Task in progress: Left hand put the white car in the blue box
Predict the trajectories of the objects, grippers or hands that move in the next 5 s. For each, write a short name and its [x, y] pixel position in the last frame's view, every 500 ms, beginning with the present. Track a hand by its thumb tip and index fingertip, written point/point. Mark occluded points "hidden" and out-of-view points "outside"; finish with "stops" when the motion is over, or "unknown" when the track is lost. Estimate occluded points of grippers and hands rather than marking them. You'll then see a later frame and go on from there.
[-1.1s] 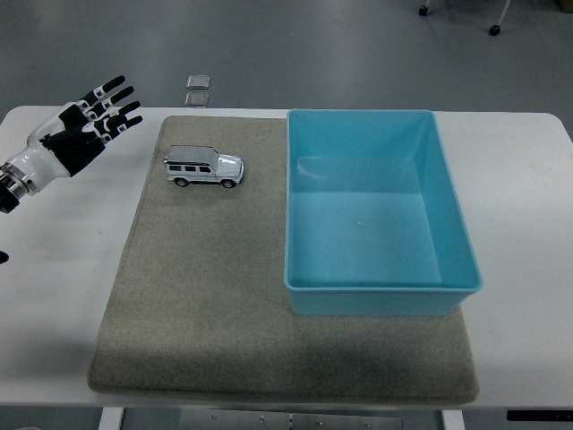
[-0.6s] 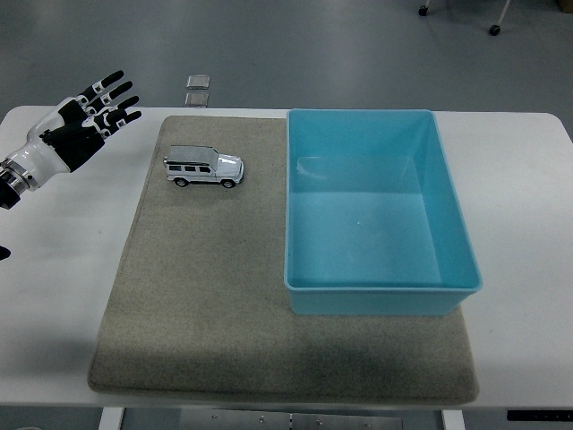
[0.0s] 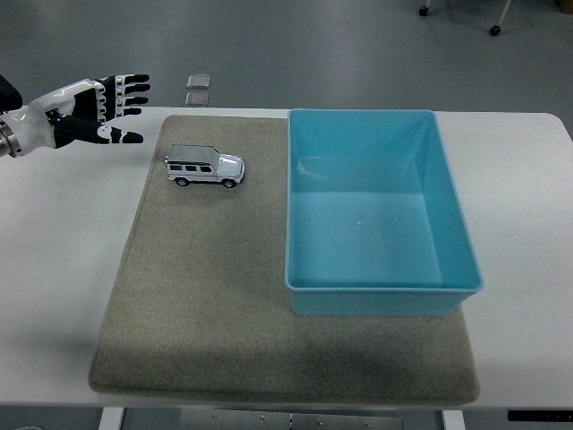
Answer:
white toy car: [204, 167] [204, 167] [204, 167] [203, 167] [202, 165] [194, 143] [206, 109] [310, 135] [361, 168] [361, 195] [363, 203]
black and white robot hand: [142, 139]/[149, 77] [145, 164]/[165, 98] [188, 188]/[218, 129] [197, 191]/[224, 142] [200, 182]/[222, 152] [194, 157]/[215, 130] [201, 125]/[230, 95] [301, 153]/[336, 124] [354, 183]/[386, 157] [353, 207]/[387, 179] [354, 179]/[389, 121]

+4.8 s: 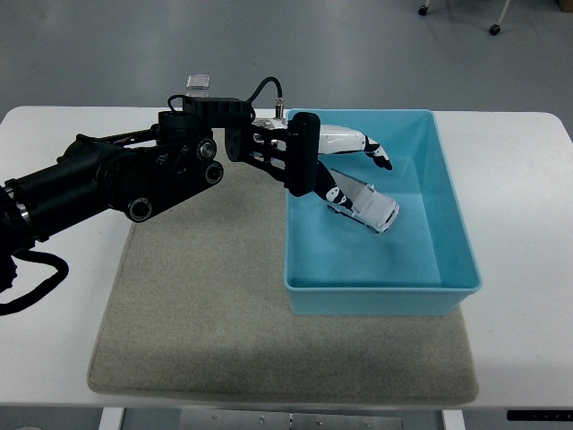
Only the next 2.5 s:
black and white robot hand: [352, 206]/[391, 168] [356, 142]/[385, 58] [247, 48]/[245, 3] [159, 74]/[168, 46] [132, 81]/[138, 55] [133, 83]/[138, 57]

